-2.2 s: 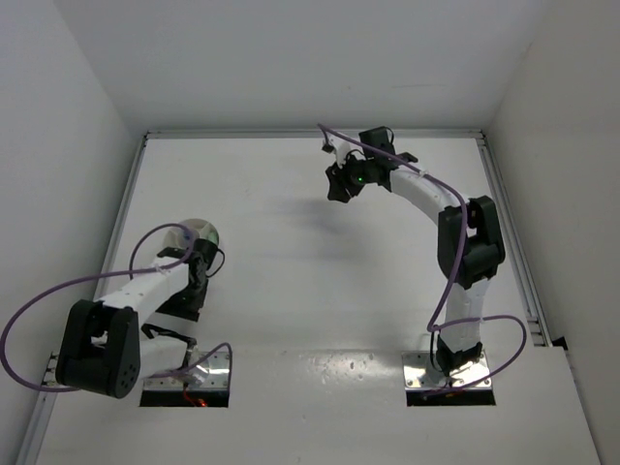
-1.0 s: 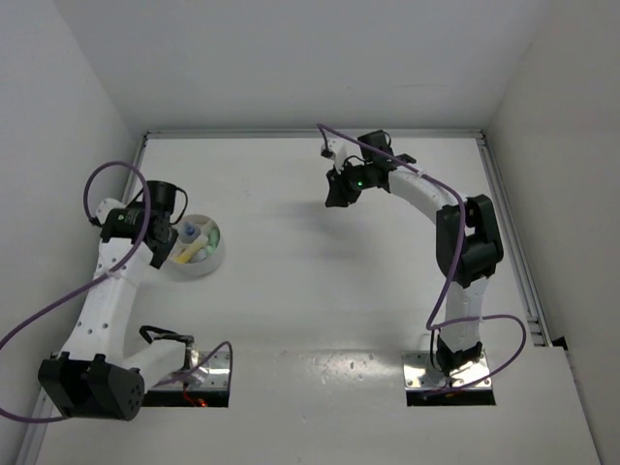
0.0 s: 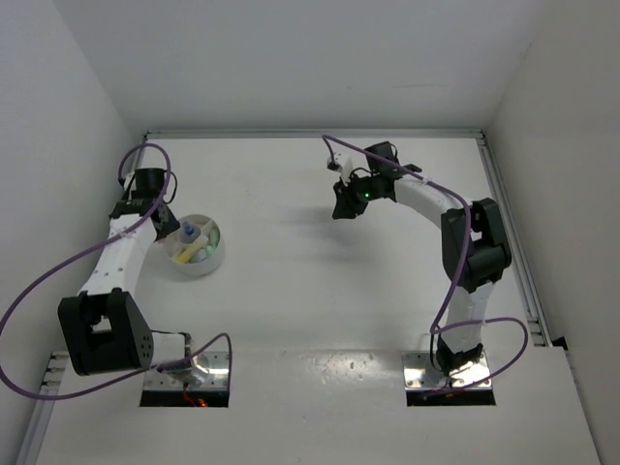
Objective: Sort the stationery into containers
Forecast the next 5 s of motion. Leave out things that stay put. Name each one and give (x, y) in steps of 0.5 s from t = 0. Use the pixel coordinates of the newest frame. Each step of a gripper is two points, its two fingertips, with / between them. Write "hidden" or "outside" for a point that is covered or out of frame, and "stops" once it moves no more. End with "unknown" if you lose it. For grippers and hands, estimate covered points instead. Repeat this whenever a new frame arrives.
small pink and white stapler: (162, 238) (171, 233) (165, 228) (161, 233) (162, 230) (166, 215) (162, 198) (163, 208) (162, 216) (174, 231) (175, 233)
robot's left gripper: (154, 237)/(166, 231) (165, 235)/(174, 226) (159, 230)/(168, 221) (152, 235)/(162, 227) (159, 235)/(169, 228) (167, 223)/(175, 213) (181, 201)/(176, 188) (165, 209)/(155, 198) (165, 217)/(155, 208) (179, 236)/(169, 227) (179, 237)/(169, 228)

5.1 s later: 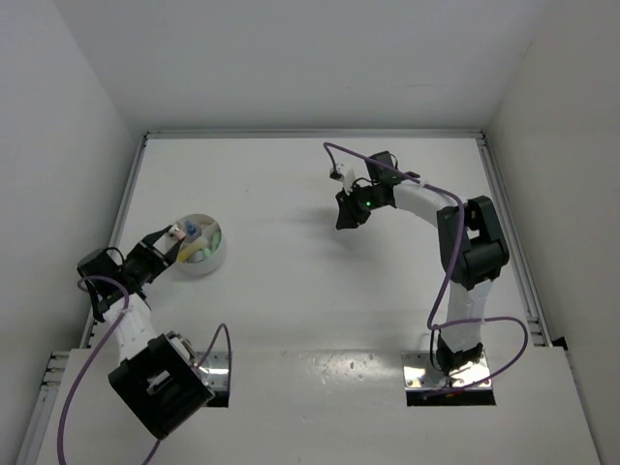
robot's left gripper: (179, 237)/(169, 228) (176, 241)/(166, 232) (176, 241)/(166, 233) (177, 242)/(167, 234) (177, 243)/(167, 235) (177, 243)/(167, 235) (179, 244)/(166, 234) (179, 245)/(166, 234) (179, 245)/(165, 234) (179, 245)/(164, 234) (157, 224)/(157, 224)

